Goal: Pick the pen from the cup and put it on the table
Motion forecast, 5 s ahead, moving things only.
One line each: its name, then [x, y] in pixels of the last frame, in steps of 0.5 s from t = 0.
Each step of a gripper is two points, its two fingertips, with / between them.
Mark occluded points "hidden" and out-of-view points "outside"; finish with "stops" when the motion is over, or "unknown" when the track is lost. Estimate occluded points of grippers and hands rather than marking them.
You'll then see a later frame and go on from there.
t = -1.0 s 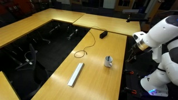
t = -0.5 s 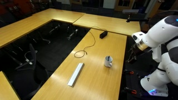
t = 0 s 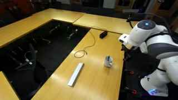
gripper: [122, 51]/[124, 60] [115, 50]/[120, 57] [113, 49]/[119, 56] [113, 51]/[119, 57] [110, 54]/[114, 58] [109, 55]/[111, 57] [108, 56]/[111, 58] stops

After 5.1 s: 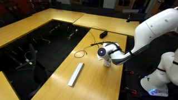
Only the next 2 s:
dark pen: hidden hidden [111, 63] [109, 74] [107, 77]
gripper: [109, 56]/[110, 57] [112, 50]/[113, 50] [112, 59]/[114, 60] [111, 70]/[112, 71] [108, 74]/[109, 75]

